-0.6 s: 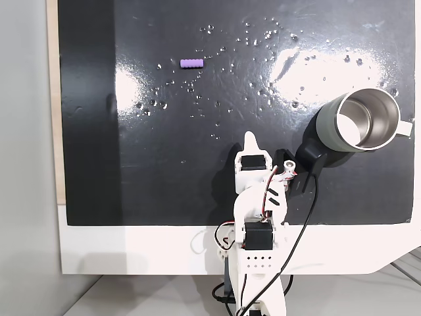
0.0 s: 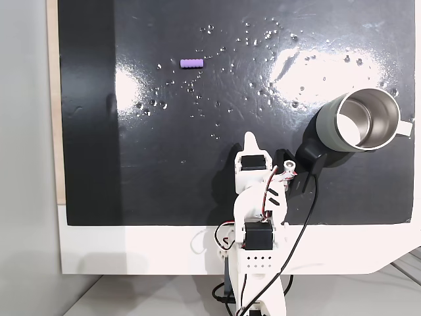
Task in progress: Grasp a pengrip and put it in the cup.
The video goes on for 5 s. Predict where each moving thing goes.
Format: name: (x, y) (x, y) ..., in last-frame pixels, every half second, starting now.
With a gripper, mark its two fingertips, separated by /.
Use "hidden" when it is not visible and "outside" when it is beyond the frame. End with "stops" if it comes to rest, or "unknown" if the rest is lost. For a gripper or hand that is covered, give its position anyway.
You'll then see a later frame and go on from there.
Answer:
purple pen grip: (192, 63) (192, 63) (192, 63) hidden hidden hidden hidden hidden hidden (259, 24) (359, 47)
gripper: (252, 138)/(252, 138) (248, 110)/(248, 110) (219, 65)/(219, 65) (200, 52)/(200, 52) (191, 60)/(191, 57) (193, 66)/(192, 49) (194, 68)/(194, 52) (195, 68)/(195, 68) (192, 50)/(192, 49) (235, 30)/(235, 29) (359, 50)/(360, 49)

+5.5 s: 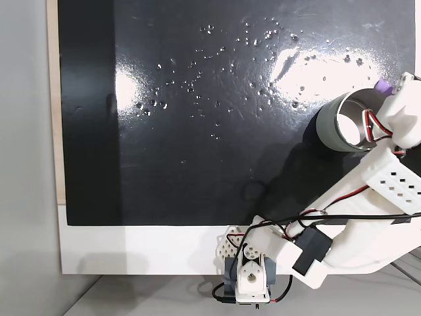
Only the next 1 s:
purple pen grip: (392, 92) (381, 117) (360, 122)
gripper: (394, 96)/(394, 96) (384, 121)/(384, 121) (375, 128)/(378, 121)

